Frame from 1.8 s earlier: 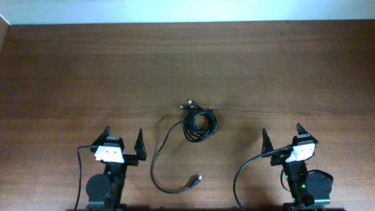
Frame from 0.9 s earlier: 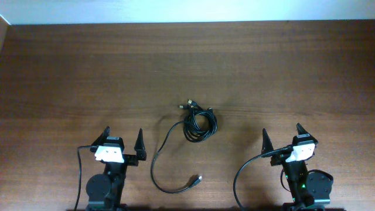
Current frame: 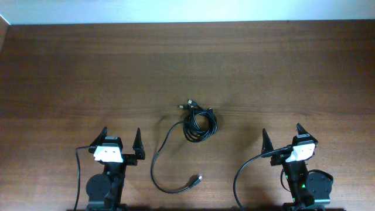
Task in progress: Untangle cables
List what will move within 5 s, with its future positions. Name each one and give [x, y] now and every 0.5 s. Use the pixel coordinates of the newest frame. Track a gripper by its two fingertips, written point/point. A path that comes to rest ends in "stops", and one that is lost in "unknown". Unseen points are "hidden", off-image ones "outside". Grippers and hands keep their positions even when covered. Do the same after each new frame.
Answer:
robot's left gripper: [108, 128]/[139, 129] [107, 128]/[138, 129] [108, 128]/[138, 128] [108, 128]/[138, 128] [109, 129]/[138, 129] [112, 130]/[143, 134] [113, 122]/[144, 125] [183, 131]/[205, 148] [175, 135]/[202, 132] [175, 127]/[202, 123] [169, 138]/[195, 135]

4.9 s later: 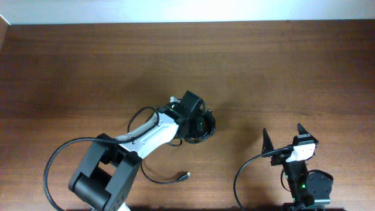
black cable bundle: [190, 134] [188, 136] [187, 136] [187, 130] [185, 123] [186, 124] [187, 127] [190, 123] [193, 118] [170, 135] [157, 132]
robot's left gripper: [172, 133]/[198, 130] [171, 137]/[197, 134] [175, 128]/[199, 126] [182, 126]/[190, 127] [183, 108]/[192, 134] [190, 125]/[203, 151] [206, 145]/[213, 164] [212, 149]/[213, 150] [214, 123]/[215, 124] [187, 131]/[188, 130] [178, 122]/[178, 121]

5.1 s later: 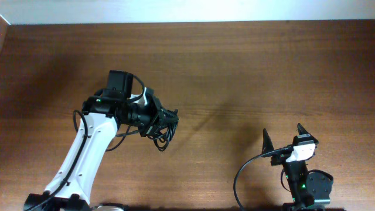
black cable bundle: [156, 132] [156, 136] [157, 140] [161, 140] [163, 141] [165, 143] [168, 145] [170, 146] [172, 149] [169, 150] [167, 148]
robot's left gripper: [176, 121]/[177, 120] [177, 126]/[178, 124] [177, 129]/[177, 128] [184, 124]/[185, 122] [187, 120]/[188, 118] [188, 120]/[189, 118] [198, 127]/[198, 125] [197, 127]/[198, 125] [192, 130]/[192, 128] [184, 137]/[185, 136] [189, 136]/[189, 135]
robot's right gripper: [265, 129]/[296, 125] [267, 126]/[297, 123] [256, 147]/[281, 143] [241, 153]/[256, 141] [211, 145]/[214, 130] [187, 152]/[190, 136] [183, 149]/[185, 140] [184, 144]/[184, 144] [199, 145]/[199, 145] [210, 145]/[214, 145] [189, 156]/[197, 146]

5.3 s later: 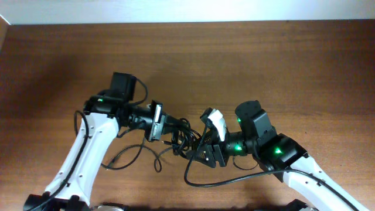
black cable bundle: [171, 144] [163, 139] [162, 139] [169, 145] [170, 145] [170, 144] [170, 145] [170, 146] [174, 147] [182, 149] [196, 139]
robot's left gripper: [187, 127]/[187, 126] [176, 120]/[176, 118] [178, 123]/[178, 121] [187, 129]/[188, 128] [188, 129]/[189, 128] [185, 127]/[186, 125] [177, 121]/[177, 120] [186, 128]/[186, 127] [190, 130]/[191, 129] [196, 135]/[197, 133] [195, 133]/[196, 132]
robot's right gripper: [187, 155]/[193, 145] [188, 140]/[197, 132] [189, 137]/[198, 129] [192, 137]/[202, 132] [195, 139]/[205, 136] [187, 140]/[196, 133] [190, 141]/[199, 134] [190, 139]/[201, 132] [193, 128]/[200, 124] [195, 118]/[209, 112] [244, 118]/[260, 121]

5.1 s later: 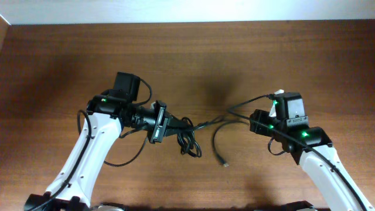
black cable bundle: [199, 136] [192, 119] [201, 118] [218, 126] [230, 129] [230, 128] [226, 129] [222, 131] [208, 120] [182, 108] [193, 118]
robot's left gripper: [190, 129]/[191, 128] [170, 121]/[171, 120] [193, 125]/[194, 127] [208, 152]/[208, 153] [228, 150]/[228, 152] [218, 126]/[216, 166] [182, 103]/[196, 136] [217, 119]/[215, 136] [192, 102]/[192, 102] [160, 104]/[161, 104] [169, 110]/[192, 124]
robot's right gripper: [251, 118]/[267, 122] [234, 126]/[247, 124] [225, 149]/[231, 135] [225, 145]/[229, 132] [225, 142]/[228, 133] [226, 135]/[228, 130] [231, 148]/[228, 134] [232, 151]/[228, 138] [224, 135]/[220, 124] [194, 128]/[205, 119] [199, 123]/[199, 123]

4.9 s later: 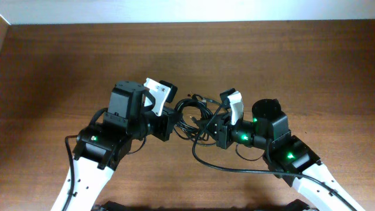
black cable bundle: [193, 118] [193, 118] [192, 118] [192, 118] [188, 114] [182, 113] [172, 114] [185, 120] [189, 126] [189, 132] [187, 135]
robot's left gripper: [180, 115]/[181, 115] [184, 119]/[186, 123] [159, 112]/[160, 112] [178, 114]/[179, 114] [172, 112]/[173, 112] [168, 115]/[169, 114] [147, 117]/[147, 116] [177, 114]/[178, 114] [164, 121]/[165, 120] [172, 124]/[173, 124] [176, 130]/[177, 130]
robot's right gripper: [199, 122]/[200, 122] [194, 135]/[194, 135] [192, 135]/[205, 126] [189, 135]/[199, 125] [195, 128]/[195, 128] [199, 120]/[199, 120] [197, 126]/[198, 126] [186, 132]/[193, 129] [189, 133]/[190, 133] [186, 140]/[202, 132] [192, 134]/[192, 134]

